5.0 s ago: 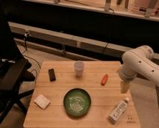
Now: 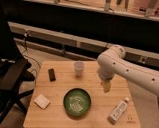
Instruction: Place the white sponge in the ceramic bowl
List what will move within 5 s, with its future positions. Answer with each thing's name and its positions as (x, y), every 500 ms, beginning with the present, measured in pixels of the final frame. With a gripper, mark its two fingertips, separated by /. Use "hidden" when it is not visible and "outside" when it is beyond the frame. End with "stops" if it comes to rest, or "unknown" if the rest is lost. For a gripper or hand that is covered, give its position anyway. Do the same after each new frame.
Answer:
robot's right gripper: (104, 92)/(97, 75) (99, 92)/(90, 75) (94, 92)/(83, 76) (85, 92)/(72, 78) (81, 92)/(66, 80) (74, 92)/(58, 82) (69, 93)/(52, 84) (67, 93)/(49, 86) (64, 94)/(46, 88) (62, 95)/(44, 90) (61, 95)/(43, 91)

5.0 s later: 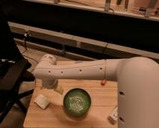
robot's right gripper: (61, 95)/(43, 91) (59, 95)/(41, 91) (57, 95)/(39, 92) (56, 95)/(38, 93) (54, 95)/(36, 94) (53, 96)/(35, 95) (53, 96)/(35, 96) (53, 97)/(35, 96) (52, 97)/(35, 97) stops

